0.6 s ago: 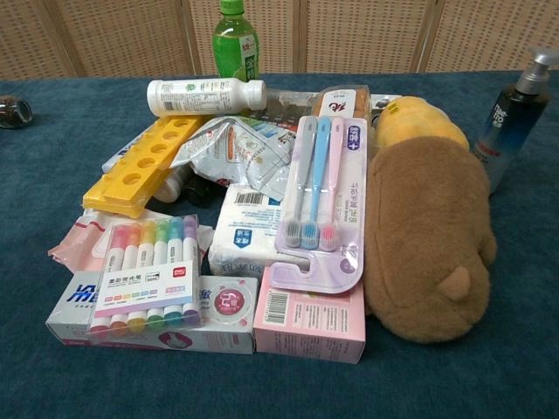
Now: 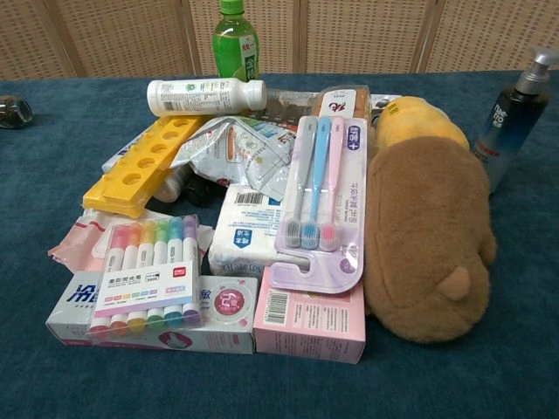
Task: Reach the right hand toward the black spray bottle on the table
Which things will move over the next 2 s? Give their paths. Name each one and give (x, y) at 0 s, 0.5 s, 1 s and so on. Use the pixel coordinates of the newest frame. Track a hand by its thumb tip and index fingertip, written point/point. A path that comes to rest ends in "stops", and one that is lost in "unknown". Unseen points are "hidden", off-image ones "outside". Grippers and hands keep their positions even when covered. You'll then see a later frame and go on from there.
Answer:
black pump spray bottle: (507, 127) (507, 127) (507, 127) (514, 134) (535, 114)
right five-fingered robot hand: outside outside (524, 139)/(530, 101) (495, 135)/(497, 111) (514, 94)/(524, 77)

